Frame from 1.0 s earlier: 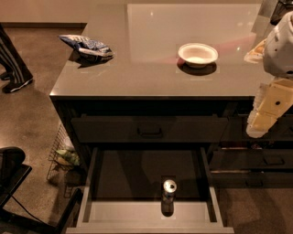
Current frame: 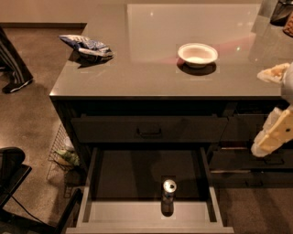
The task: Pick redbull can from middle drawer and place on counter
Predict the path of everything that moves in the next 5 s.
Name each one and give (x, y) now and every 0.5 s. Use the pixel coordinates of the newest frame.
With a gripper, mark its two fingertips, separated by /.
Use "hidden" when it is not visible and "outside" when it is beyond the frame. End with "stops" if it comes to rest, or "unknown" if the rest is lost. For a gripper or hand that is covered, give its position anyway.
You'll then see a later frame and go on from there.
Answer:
robot gripper: (258, 76)/(256, 153) (264, 102)/(254, 176) (264, 111)/(248, 177) (254, 122)/(237, 183) (239, 134)/(225, 191) (221, 146)/(214, 200) (207, 153)/(203, 204) (195, 156)/(193, 205) (183, 159)/(182, 205) (174, 166)/(175, 206) (166, 173)/(167, 207)

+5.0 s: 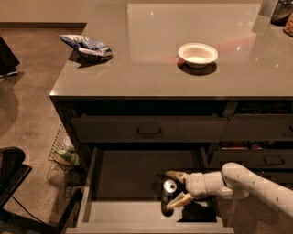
redbull can: (169, 192) (168, 191) (170, 180) (173, 162) (176, 130) (177, 89) (171, 68) (161, 58) (150, 48) (138, 49) (133, 50)
robot gripper: (166, 173)/(167, 207) (162, 179)/(162, 200) (163, 168)/(163, 184) (167, 149)/(166, 164) (170, 116)/(168, 128) (172, 75)/(169, 85) (166, 55)/(162, 63) (155, 45)/(151, 52) (144, 36)/(141, 41) (131, 37)/(128, 42) (126, 37)/(122, 44)

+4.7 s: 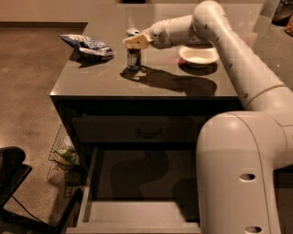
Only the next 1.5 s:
robot gripper: (127, 37)/(124, 42) (126, 37)/(121, 45) (126, 36)/(118, 47) (125, 35)/(116, 49)

